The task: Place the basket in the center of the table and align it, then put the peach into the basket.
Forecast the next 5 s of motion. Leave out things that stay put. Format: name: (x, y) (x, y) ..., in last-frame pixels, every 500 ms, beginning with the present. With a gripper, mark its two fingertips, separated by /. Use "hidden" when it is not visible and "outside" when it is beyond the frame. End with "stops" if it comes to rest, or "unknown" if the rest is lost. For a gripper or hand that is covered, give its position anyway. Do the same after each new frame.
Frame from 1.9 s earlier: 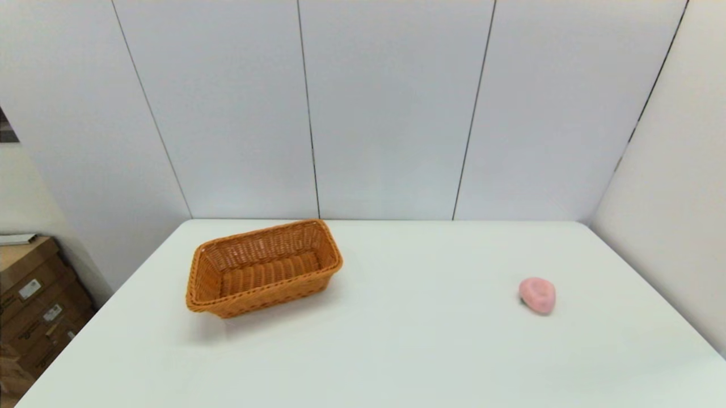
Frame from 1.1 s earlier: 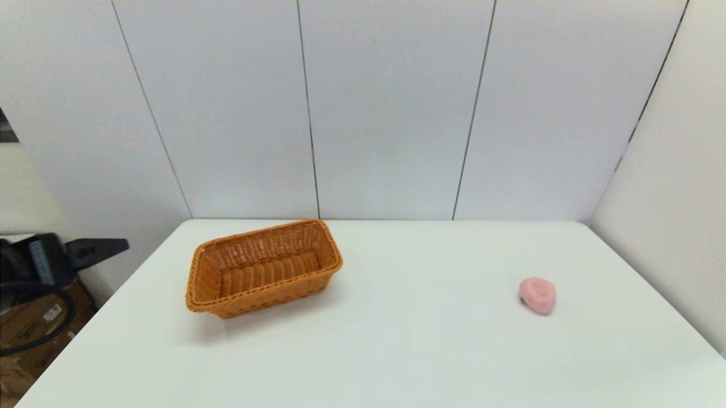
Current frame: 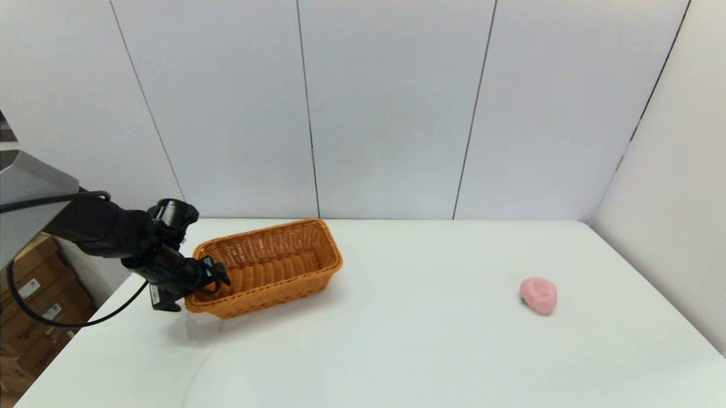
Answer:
brown wicker basket: (264, 269) (266, 271) (269, 273) (276, 274) (326, 281) (365, 291) (372, 298) (378, 297) stops
left gripper: (230, 283)/(181, 309) (227, 289)/(188, 305) (223, 294)/(194, 301) (231, 290)/(201, 297) (272, 288)/(241, 294) (307, 296)/(279, 298) (316, 301)/(293, 304) (324, 294)/(296, 304) (285, 244)/(249, 268) (194, 256)/(184, 264) (78, 359)/(76, 365)

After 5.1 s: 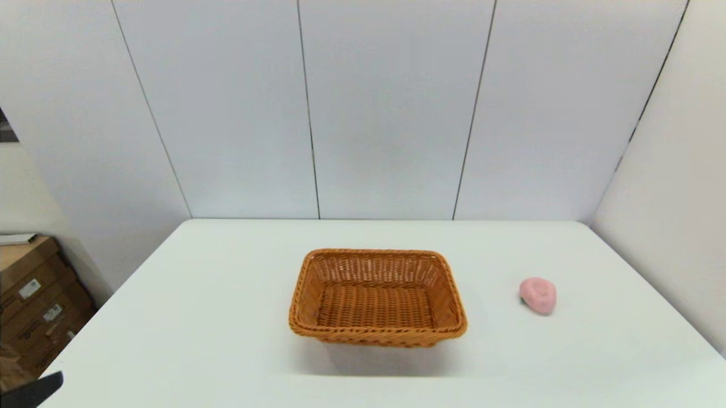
pink peach: (538, 295) (538, 295) (538, 295) (538, 295) (538, 295) (538, 295) (538, 295) (538, 293) (540, 282) (496, 263) (435, 267)
right gripper: outside outside outside outside (602, 285)/(610, 284) (554, 284)/(577, 282) (512, 286)/(549, 283) (522, 293)/(550, 288) (525, 282)/(552, 278) (487, 260)/(512, 255) (423, 266)/(450, 261)

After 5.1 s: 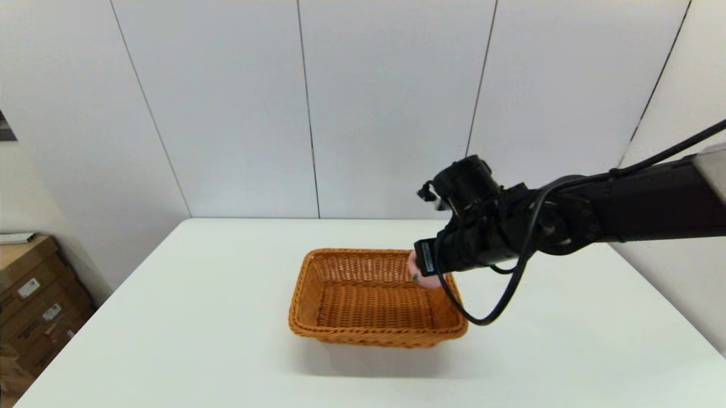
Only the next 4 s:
pink peach: (427, 267) (418, 280) (410, 293) (404, 304) stops
right gripper: (414, 267)/(441, 262) (449, 261)/(475, 256) (484, 255)/(509, 250) (512, 249)/(537, 246) outside outside outside outside outside

